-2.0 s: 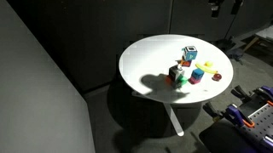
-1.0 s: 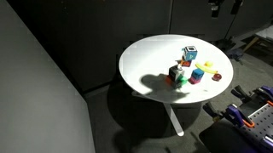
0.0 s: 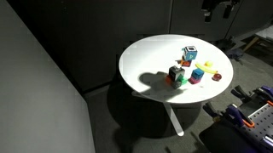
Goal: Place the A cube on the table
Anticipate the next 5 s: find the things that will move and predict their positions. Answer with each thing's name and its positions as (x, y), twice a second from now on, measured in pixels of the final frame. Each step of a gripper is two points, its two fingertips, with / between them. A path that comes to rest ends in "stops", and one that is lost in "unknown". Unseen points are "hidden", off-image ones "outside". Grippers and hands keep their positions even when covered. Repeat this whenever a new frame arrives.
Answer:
gripper: (227, 18)/(209, 22) (216, 23)/(200, 28) (208, 27)/(193, 32) (207, 28)/(192, 33) (207, 28)/(192, 33) (207, 28)/(192, 33) (207, 28)/(192, 33) (207, 28)/(192, 33) (206, 31)/(192, 35) (203, 39)/(190, 44) (197, 46)/(185, 51)

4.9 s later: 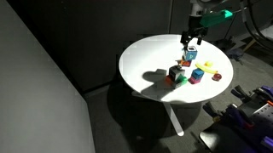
black and white A cube: (177, 73) (177, 73) (177, 73) (177, 73) (177, 73) (177, 73) (177, 73) (177, 73) (176, 73) (176, 72) (176, 64)
gripper: (199, 45)/(187, 49) (193, 51)/(182, 57) (190, 56)/(179, 61) (186, 57)/(175, 63) (184, 61)/(173, 66) (184, 63)/(173, 68) (184, 65)/(174, 70) (185, 67)/(174, 73) (183, 70)/(176, 73) (179, 69)/(177, 70) (180, 62)/(178, 63)

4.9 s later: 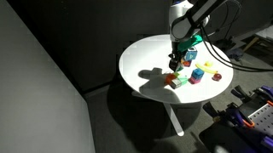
black and white A cube: (176, 65) (177, 60) (175, 61) (173, 61) (173, 63) (170, 64) (167, 63) stops
gripper: (180, 63)/(178, 64) (180, 58)/(178, 59) (178, 58)/(176, 59) (176, 60)/(174, 61) (176, 60)/(173, 61) (179, 58)/(170, 62) (178, 56)/(168, 61) (180, 55)/(169, 60) (182, 55)/(171, 60) (185, 56)/(173, 61) (188, 53)/(175, 59)

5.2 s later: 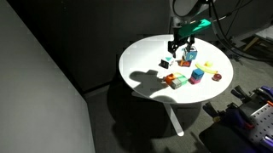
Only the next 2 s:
gripper: (189, 52)/(176, 57) (189, 46)/(175, 51) (190, 43)/(176, 47) (193, 41)/(179, 45) (193, 41)/(179, 46)

